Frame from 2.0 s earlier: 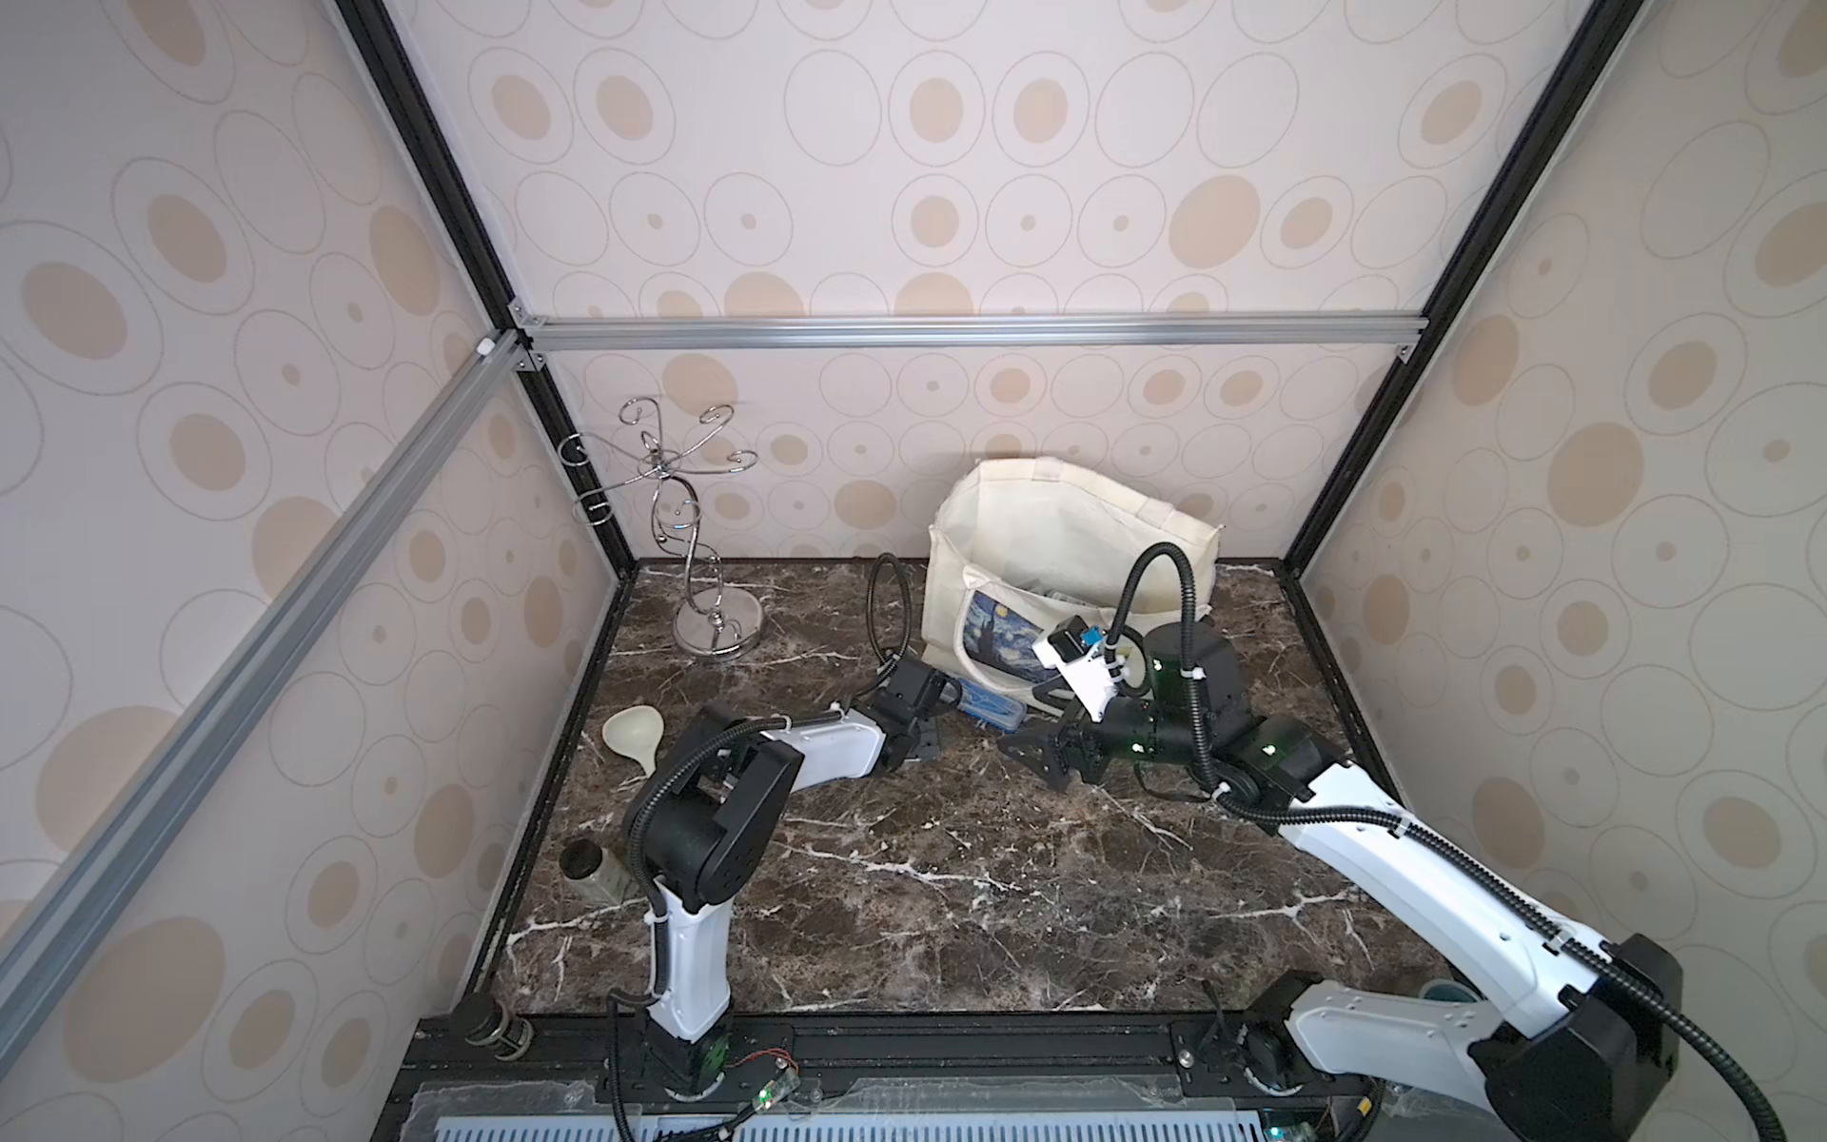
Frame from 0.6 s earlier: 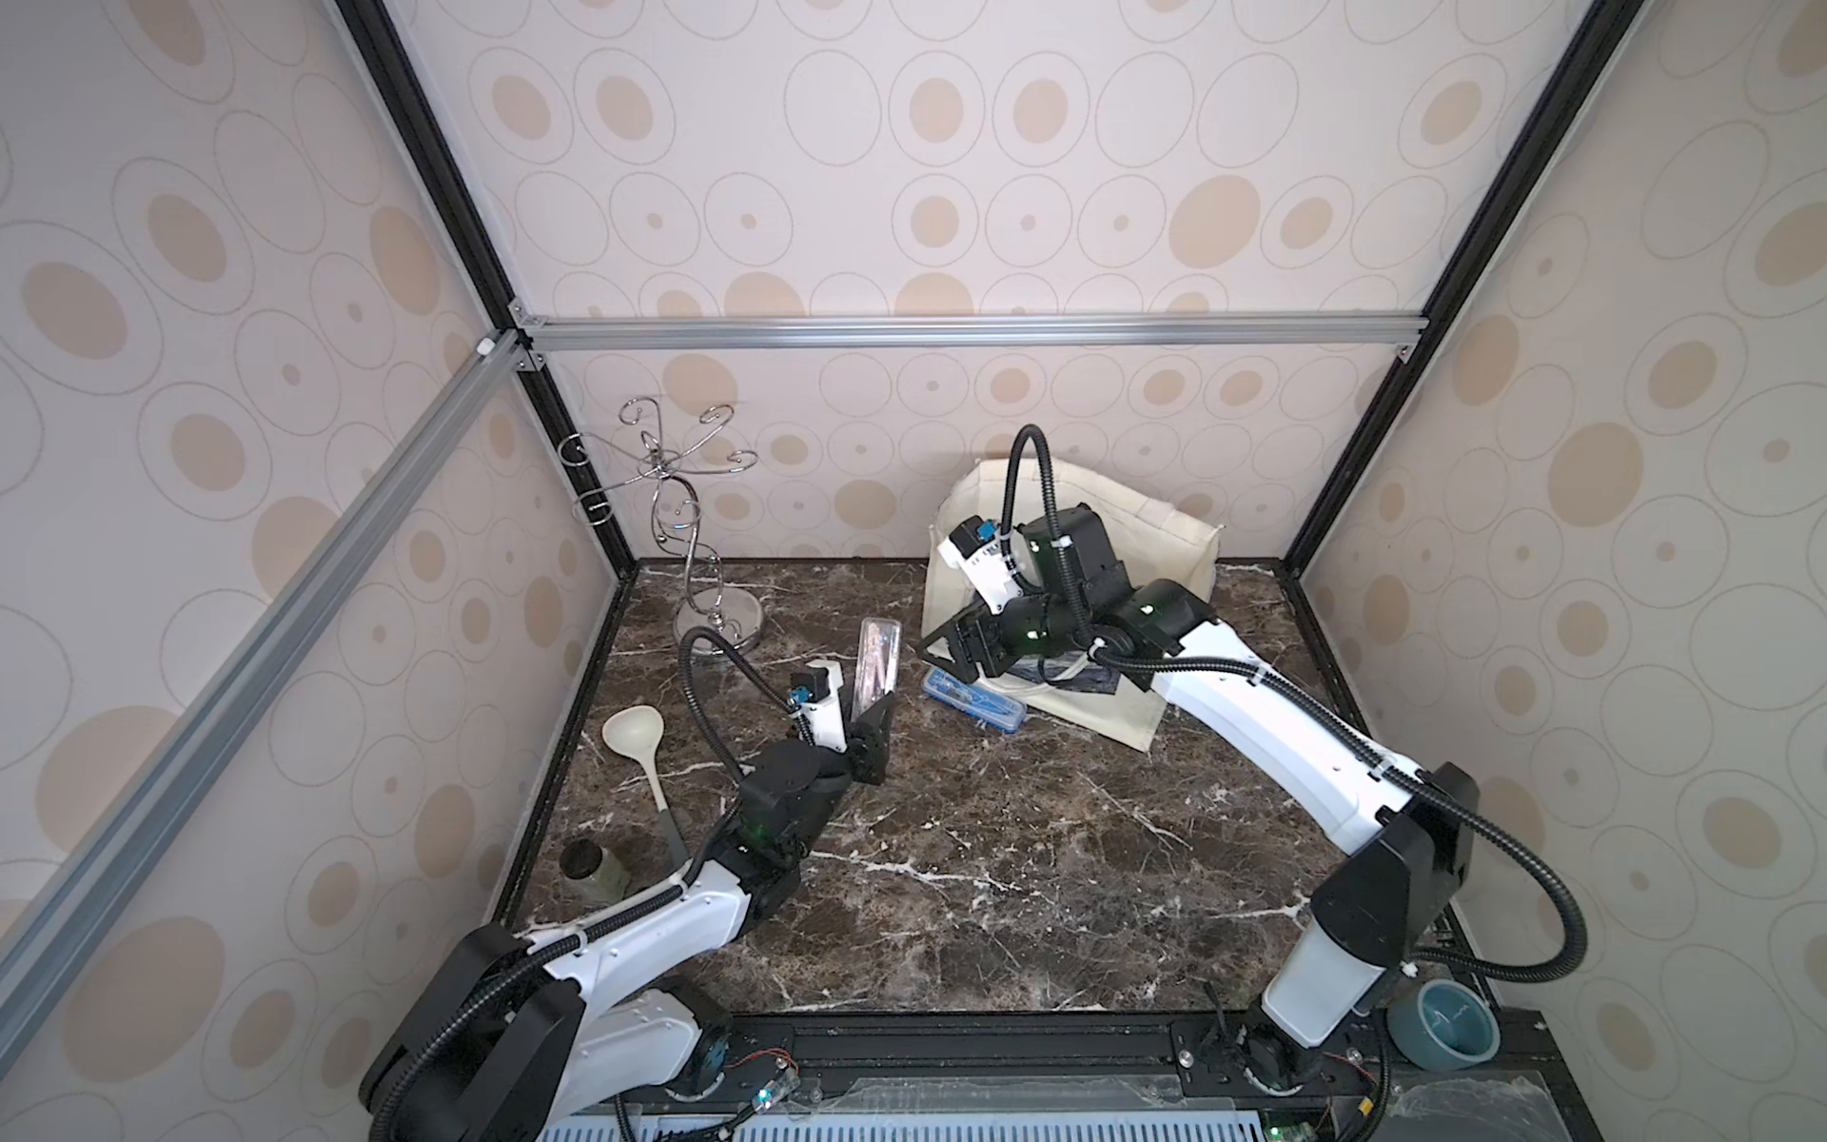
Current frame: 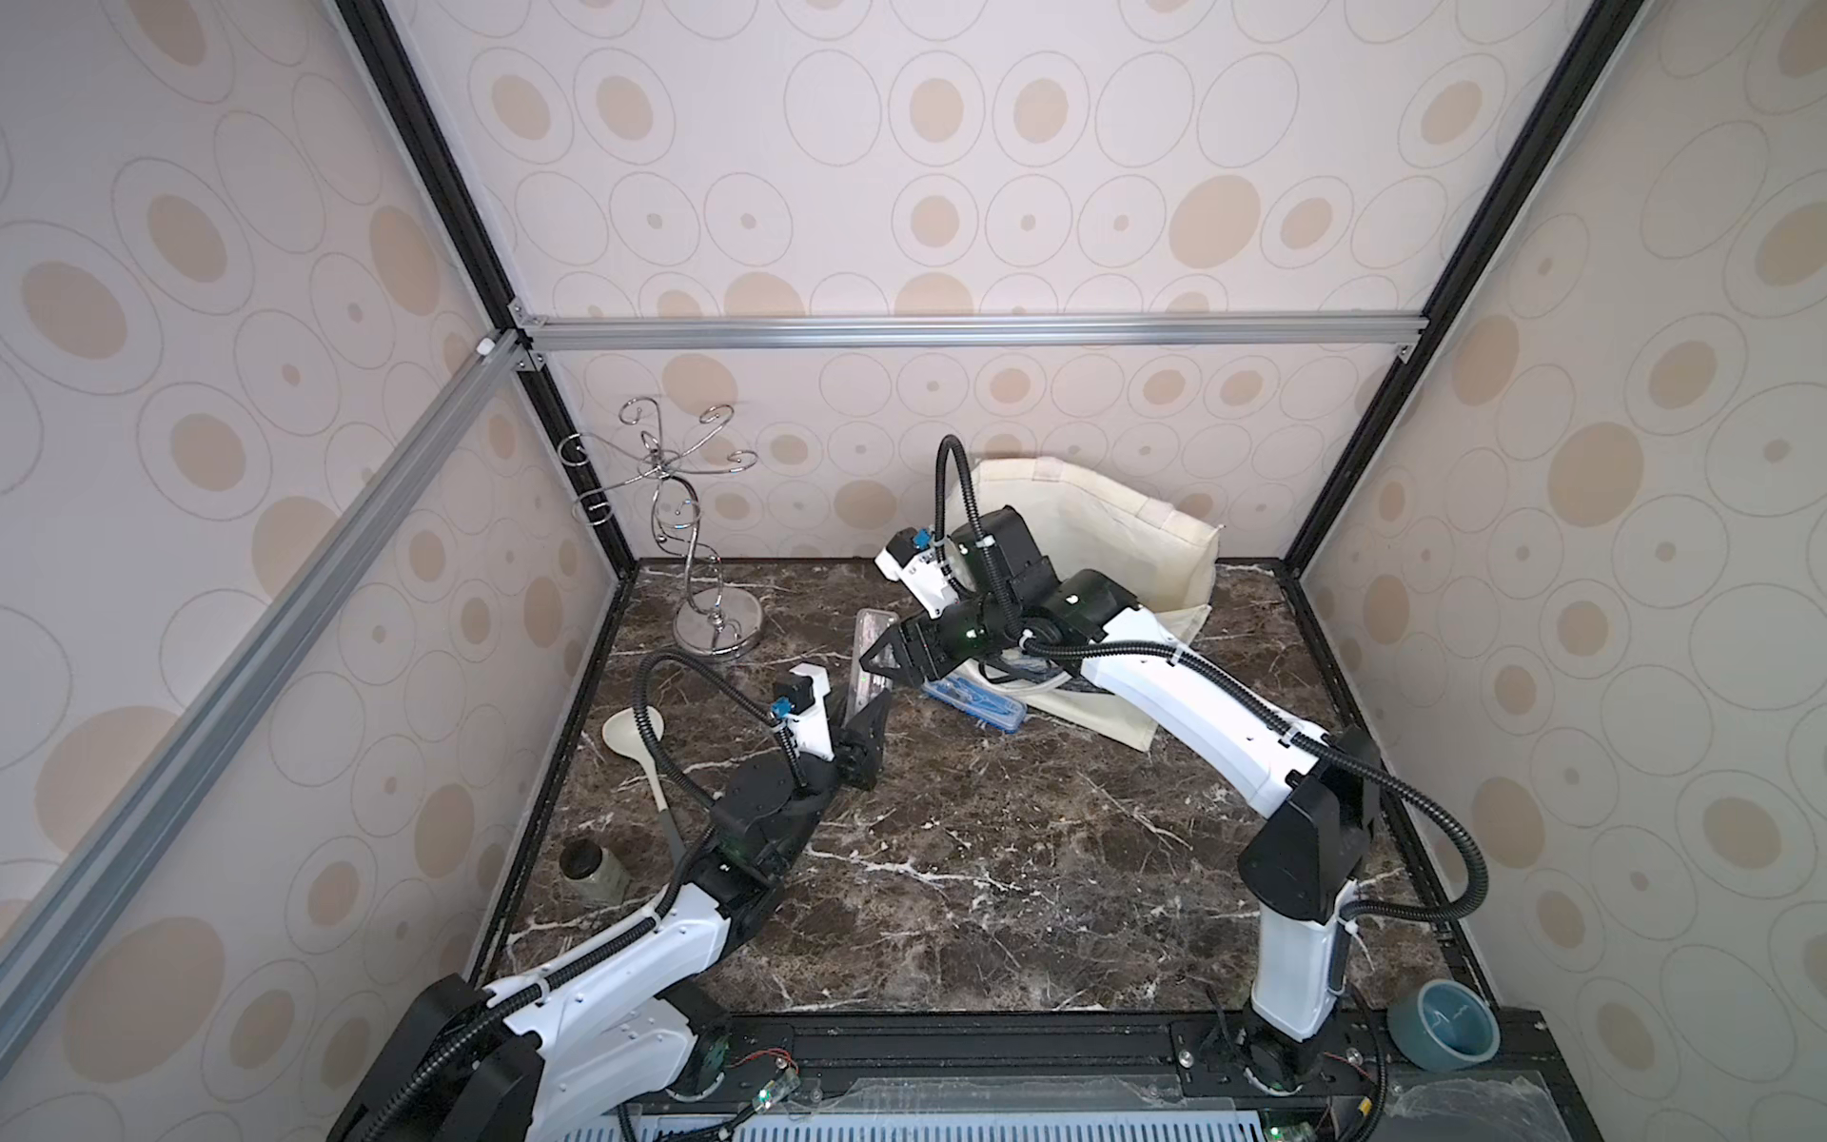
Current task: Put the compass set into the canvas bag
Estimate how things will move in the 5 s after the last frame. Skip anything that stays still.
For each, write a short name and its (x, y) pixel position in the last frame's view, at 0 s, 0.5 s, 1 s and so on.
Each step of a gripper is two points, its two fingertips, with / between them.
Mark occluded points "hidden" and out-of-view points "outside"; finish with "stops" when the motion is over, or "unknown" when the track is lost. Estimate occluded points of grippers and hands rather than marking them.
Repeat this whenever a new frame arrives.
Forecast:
clear pink compass case: (871, 665) (871, 665) (893, 640) (945, 585) (1037, 587) (1110, 588) hidden hidden hidden hidden hidden
robot's left gripper: (860, 689)/(888, 695) (863, 689)/(891, 695) (843, 683)/(908, 699) (856, 699)/(919, 720) (875, 710)/(936, 726) (875, 719)/(937, 724) (873, 729)/(935, 730) (868, 728)/(931, 729) (851, 725)/(915, 724) (810, 719)/(877, 716) (794, 731)/(863, 727)
robot's right gripper: (864, 664)/(891, 646) (860, 658)/(871, 651) (862, 658)/(870, 654) (944, 562)/(953, 557) (1075, 475)/(1088, 472) (1093, 570)/(1105, 568) (1083, 594)/(1108, 588) (1076, 571)/(1109, 563) (1026, 597)/(1060, 571) (936, 720)/(960, 683) (919, 758)/(943, 729)

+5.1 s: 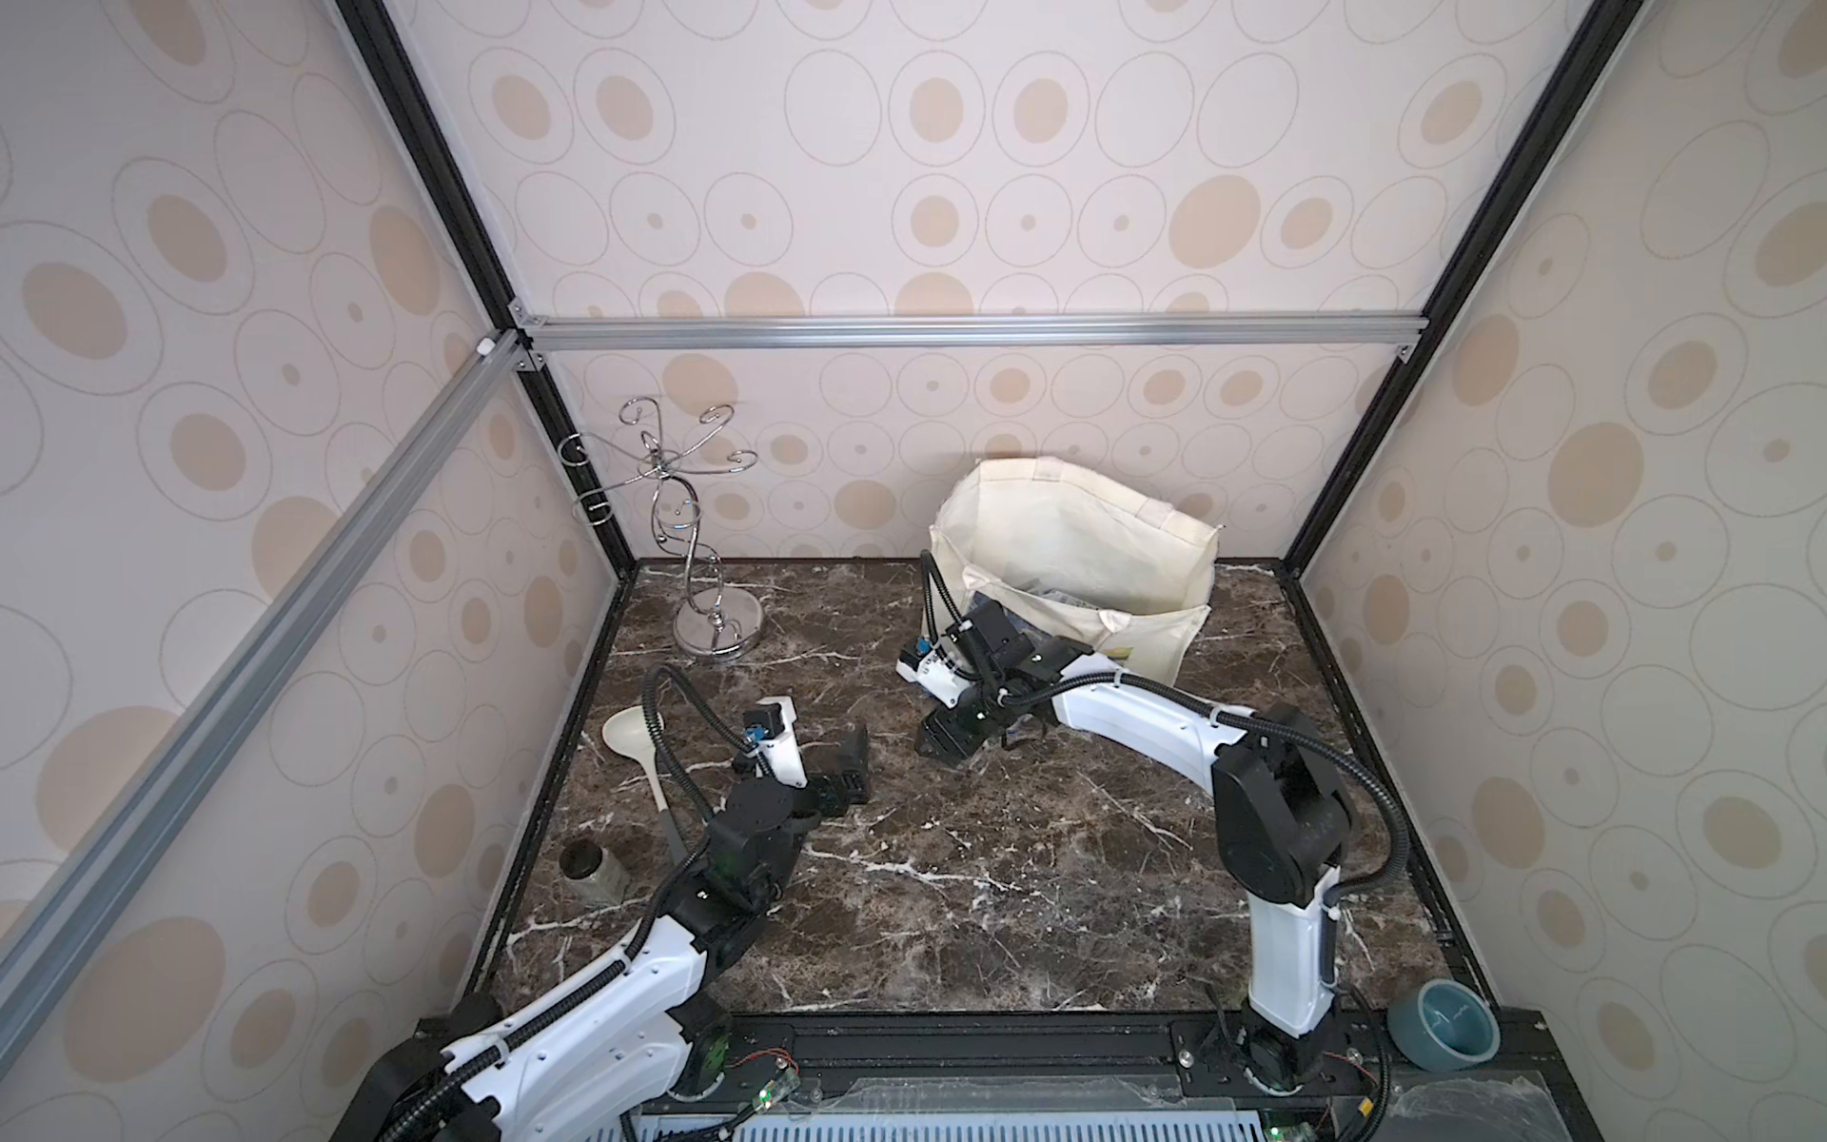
blue compass case: (973, 699) (973, 699) (973, 699) (973, 699) (969, 704) (949, 726) (897, 683) (927, 561) (1025, 534) (1068, 580) (1073, 608)
robot's right gripper: (917, 750)/(941, 722) (943, 722)/(977, 692) (951, 715)/(987, 684) (950, 719)/(983, 690) (956, 723)/(988, 694) (946, 743)/(965, 724) (898, 719)/(916, 697) (896, 570)/(921, 548) (1042, 536)/(1072, 523) (1060, 600)/(1089, 589) (1051, 620)/(1096, 604)

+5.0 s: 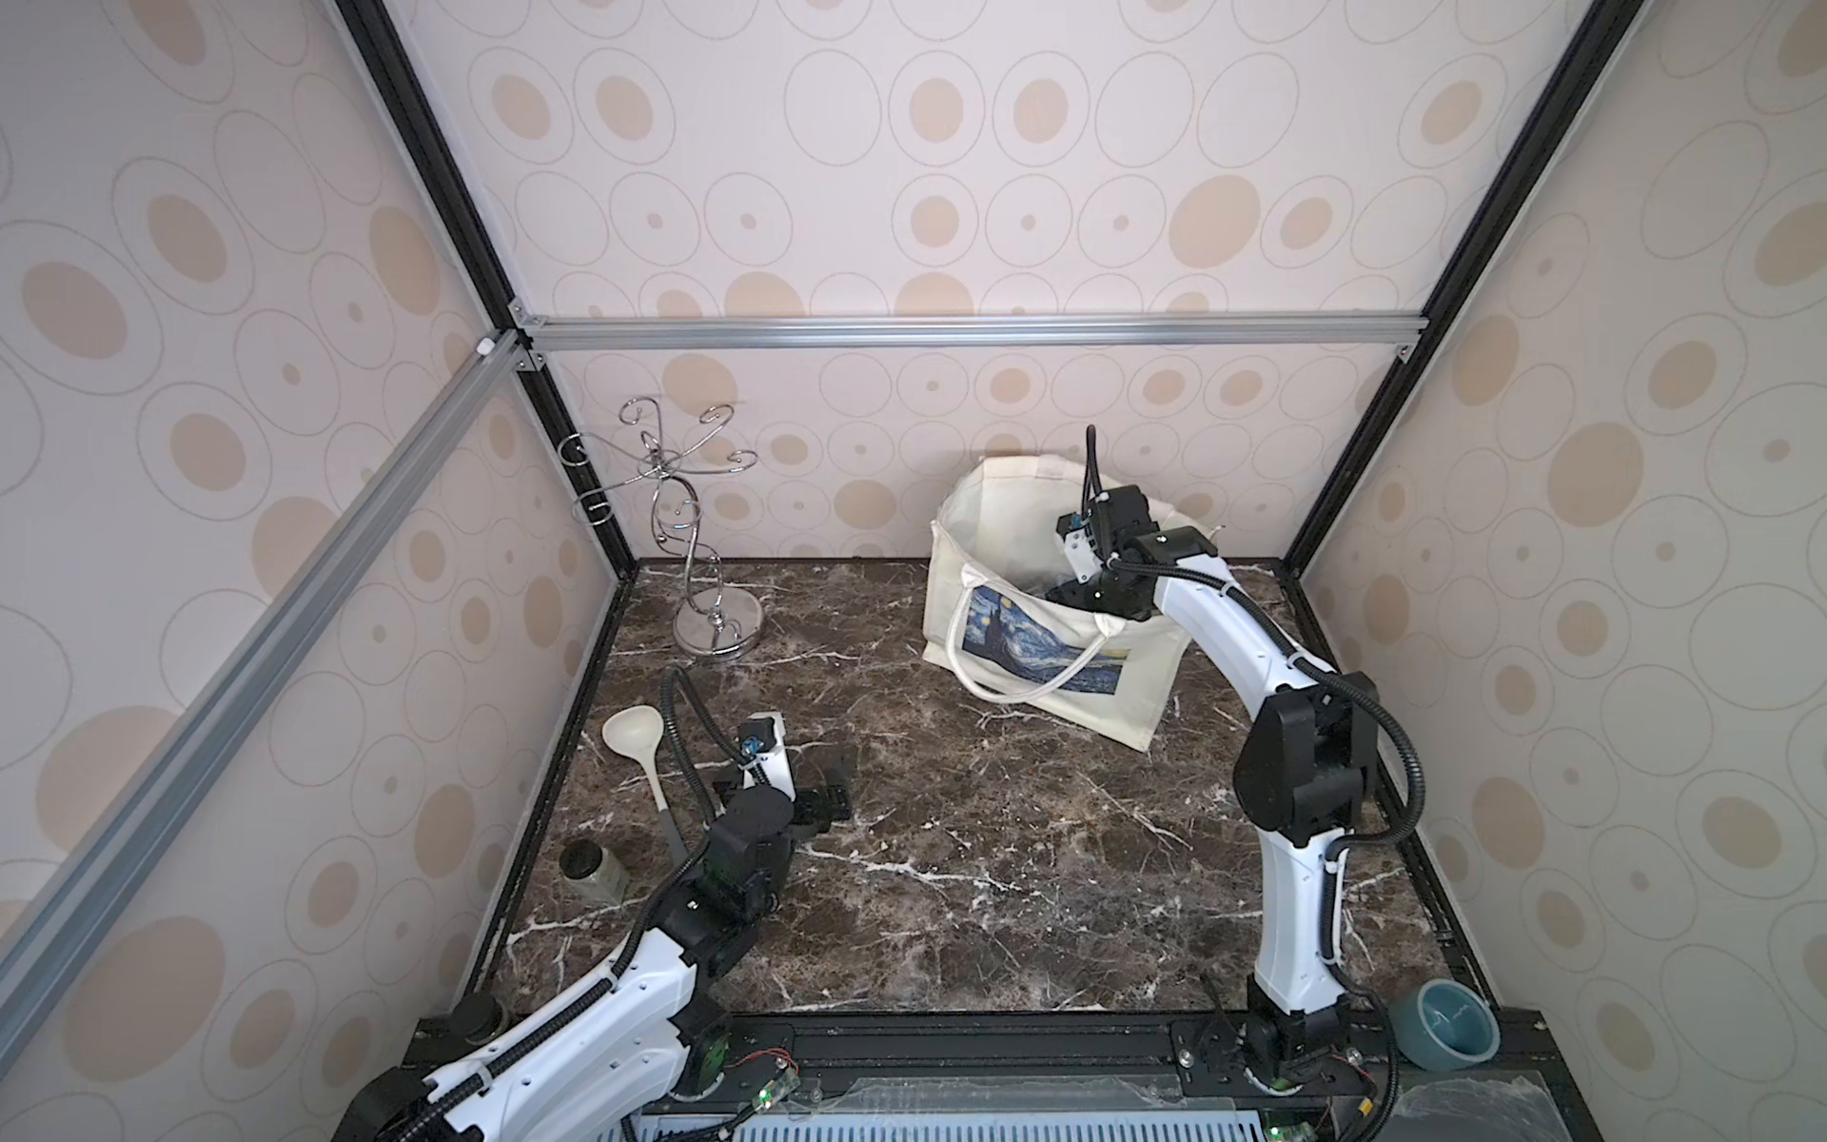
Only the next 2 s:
robot's left gripper: (767, 753)/(839, 746) (748, 759)/(822, 749) (722, 757)/(799, 745) (696, 754)/(772, 738) (677, 749)/(753, 735)
robot's right gripper: (1051, 620)/(1096, 604) (1083, 539)/(1153, 519) (1234, 578)/(1326, 583) (1213, 722)/(1290, 731) (1171, 722)/(1239, 727)

